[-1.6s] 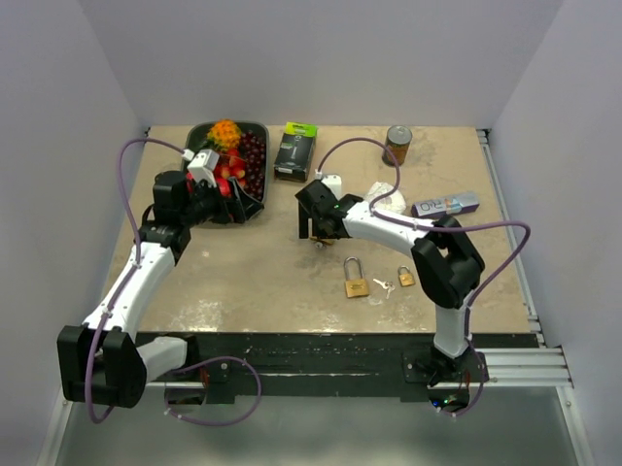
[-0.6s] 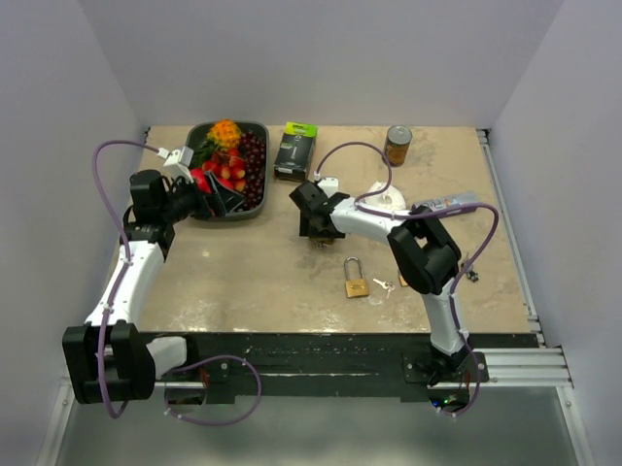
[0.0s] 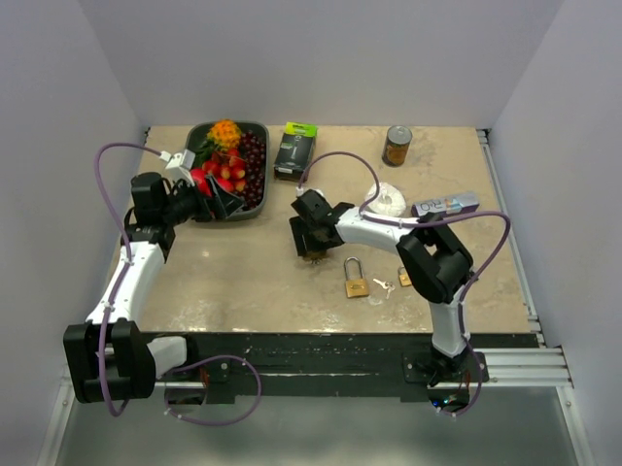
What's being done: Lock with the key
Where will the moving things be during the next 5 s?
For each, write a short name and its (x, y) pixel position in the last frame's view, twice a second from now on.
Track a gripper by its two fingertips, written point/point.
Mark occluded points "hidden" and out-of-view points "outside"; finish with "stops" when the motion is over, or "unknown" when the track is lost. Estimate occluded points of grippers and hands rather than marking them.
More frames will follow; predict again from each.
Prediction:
large brass padlock: (314, 249) (305, 249) (296, 249) (290, 250) (289, 257) (288, 261) (289, 258) (291, 251) (293, 246) stops
small silver key: (314, 261) hidden hidden hidden hidden hidden hidden hidden (316, 248) (317, 249) hidden
robot's left gripper: (221, 202)/(243, 201) (223, 203)/(243, 213) (232, 222)/(238, 250) (254, 231)/(253, 263) (251, 232)/(254, 266) (270, 234)/(272, 261) (275, 250)/(275, 252) (274, 251)/(274, 253) (274, 242)/(274, 244) stops
robot's right gripper: (303, 251)/(325, 245) (302, 257)/(318, 241) (301, 260)/(305, 237) (299, 268)/(297, 244) (301, 271)/(297, 245) (299, 282)/(293, 255) (299, 277)/(293, 250) (301, 263)/(301, 221) (308, 267)/(310, 225) (301, 259)/(301, 236) (296, 253)/(296, 246)

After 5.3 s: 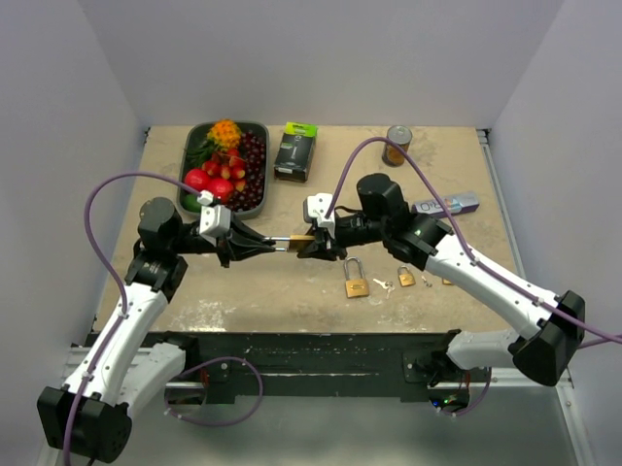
large brass padlock: (293, 244) (299, 245) (302, 247) (294, 239) (293, 242) (292, 244) (290, 242) (283, 235) (274, 228) (271, 228) (270, 234)
small silver key: hidden hidden hidden (315, 242) (315, 247) (314, 249) hidden (319, 256) (327, 272) (329, 279) (325, 285)
robot's left gripper: (276, 244)/(276, 245) (287, 247)/(287, 248) (298, 249)/(298, 251) (284, 238)/(284, 240) (281, 240)/(281, 242) (279, 241)/(279, 243) (280, 240)/(280, 242) (267, 227)/(268, 228) (261, 222)/(261, 223) (259, 227)/(259, 229) (259, 232)/(260, 234)
robot's right gripper: (296, 255)/(296, 249) (299, 257)/(299, 250) (302, 261)/(302, 254) (309, 258)/(310, 235) (322, 250)/(324, 231) (314, 258)/(314, 240) (310, 249)/(310, 248) (326, 264)/(326, 263) (333, 279)/(333, 279) (332, 287)/(332, 287) (327, 286)/(330, 285)

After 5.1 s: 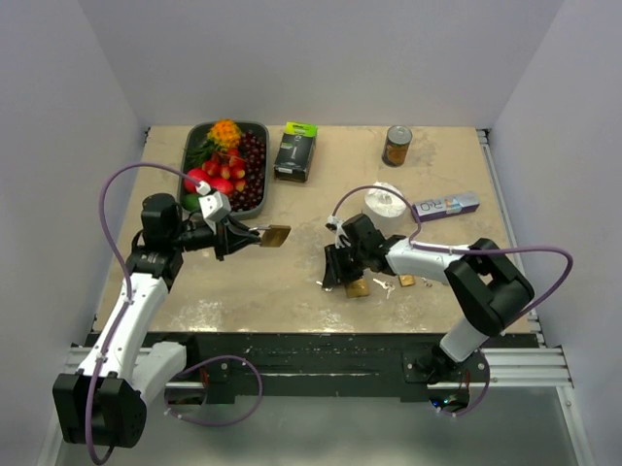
large brass padlock: (270, 235) (270, 246) (282, 255) (281, 255) (280, 255) (284, 266) (289, 276) (293, 285) stops
robot's left gripper: (259, 234)/(260, 236) (260, 245)/(261, 246) (273, 252)/(274, 253) (279, 251)/(280, 251) (279, 251)/(280, 252) (271, 242)/(281, 251) (231, 205)/(256, 215) (227, 209)/(253, 218) (227, 221)/(253, 229) stops
robot's right gripper: (324, 285)/(331, 283) (311, 269)/(331, 257) (296, 280)/(309, 245) (282, 272)/(294, 239) (282, 268)/(293, 239) (283, 269)/(294, 246) (283, 282)/(304, 272) (283, 289)/(306, 284) (282, 287)/(305, 285) (281, 284)/(304, 285) (281, 285)/(311, 286)

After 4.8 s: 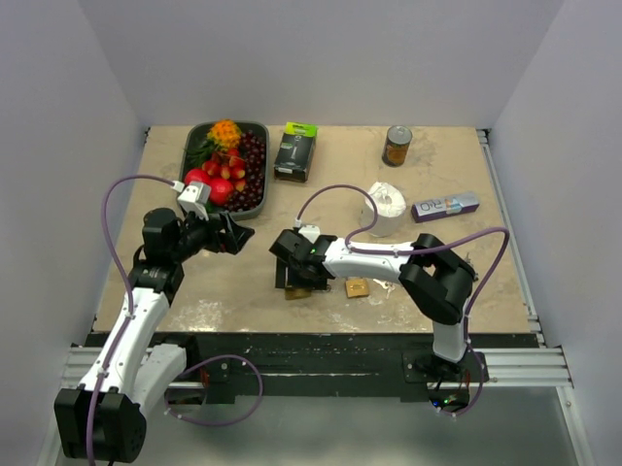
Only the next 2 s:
robot's left gripper: (226, 223)/(252, 230) (226, 224)/(252, 231) (228, 217)/(253, 223) (225, 182)/(251, 190) (248, 202)/(274, 217)
robot's right gripper: (283, 285)/(310, 286) (279, 283)/(310, 284) (277, 262)/(307, 264) (320, 180)/(353, 182) (382, 200)/(415, 195)

